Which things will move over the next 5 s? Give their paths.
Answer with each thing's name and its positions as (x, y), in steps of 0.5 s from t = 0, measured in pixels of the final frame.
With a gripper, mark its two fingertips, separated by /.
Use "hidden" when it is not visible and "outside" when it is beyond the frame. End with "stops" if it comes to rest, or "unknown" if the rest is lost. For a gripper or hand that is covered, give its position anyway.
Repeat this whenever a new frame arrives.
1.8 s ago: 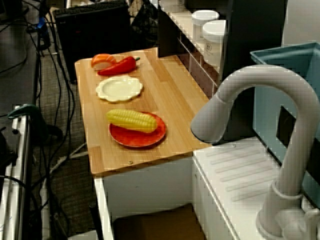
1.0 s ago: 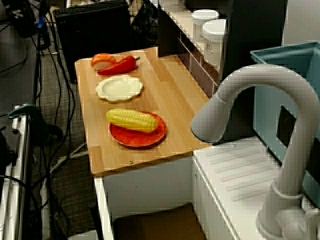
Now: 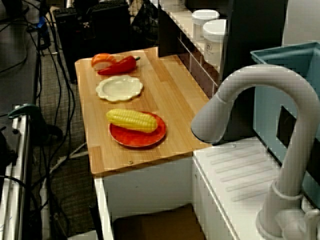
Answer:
salmon sushi piece: (103, 62) (103, 62) (103, 62) (103, 62) (104, 62) (105, 60) (106, 58) (104, 55) (98, 19) (92, 1) (89, 2)
black robot gripper: (90, 38)/(90, 25) (91, 41)/(92, 29) (91, 45)/(93, 33) (91, 50)/(93, 39) (93, 60)/(95, 48) (97, 64)/(98, 54) (100, 64)/(99, 56) (99, 60)/(98, 52) (92, 26)/(92, 18) (86, 8)/(87, 1) (83, 10)/(85, 2)

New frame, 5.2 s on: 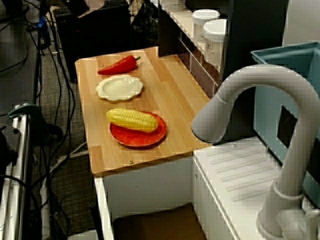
salmon sushi piece: (89, 4) (104, 22) (123, 42) (118, 51) (107, 68) (106, 76) (109, 71) (110, 76) (109, 80) (109, 82) (110, 83)
black robot gripper: (82, 13)/(85, 4) (97, 32)/(100, 23) (119, 51)/(120, 42) (116, 59)/(116, 50) (104, 76)/(105, 67) (102, 83)/(104, 74) (106, 79)/(107, 70) (106, 84)/(107, 75) (105, 88)/(107, 77) (105, 84)/(106, 70) (104, 76)/(103, 62)

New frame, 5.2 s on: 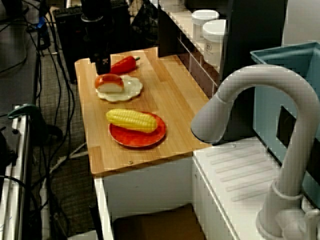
red chili pepper: (120, 67) (120, 67) (120, 67) (120, 67) (120, 67) (119, 65) (111, 51) (103, 37) (102, 47) (121, 65) (141, 76)
black robot gripper: (103, 73)/(102, 59) (111, 72)/(105, 59) (118, 71)/(109, 60) (123, 72)/(112, 61) (126, 74)/(116, 63) (127, 72)/(118, 61) (115, 58)/(109, 48) (104, 44)/(100, 34) (98, 56)/(98, 46) (117, 76)/(118, 65) (136, 85)/(138, 75)

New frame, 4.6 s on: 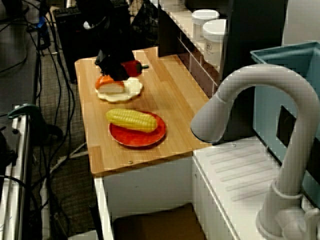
red chili pepper: (125, 69) (145, 77) (160, 80) (165, 87) stops
black robot gripper: (121, 79)/(122, 68) (140, 87)/(142, 76) (155, 89)/(158, 79) (147, 89)/(153, 74) (133, 67)/(138, 52) (115, 64)/(119, 49) (97, 61)/(99, 47) (103, 72)/(104, 58) (108, 83)/(108, 69) (113, 92)/(112, 80) (111, 88)/(110, 79)

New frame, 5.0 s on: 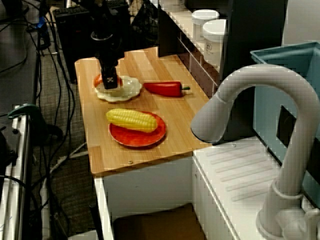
salmon sushi piece: (108, 83) (110, 61) (120, 68) (141, 85) (154, 95) (158, 98) stops
black robot gripper: (111, 88)/(110, 79) (111, 67)/(111, 58) (121, 75)/(121, 65) (142, 93)/(143, 83) (156, 101)/(157, 91) (145, 94)/(147, 83) (119, 80)/(122, 66) (96, 73)/(100, 57) (94, 99)/(102, 80) (109, 121)/(116, 100) (119, 130)/(124, 111)

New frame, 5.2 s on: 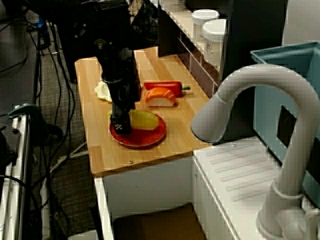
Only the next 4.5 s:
yellow corn cob: (134, 119) (128, 111) (117, 81) (111, 70) (106, 58) (106, 58) (106, 70) (108, 77) (108, 81) (107, 85)
black robot gripper: (123, 133)/(127, 114) (119, 124)/(122, 107) (116, 95)/(113, 78) (113, 83)/(105, 68) (110, 70)/(97, 59) (111, 68)/(95, 59) (114, 82)/(95, 73) (114, 86)/(96, 77) (114, 77)/(97, 69) (114, 70)/(98, 63)

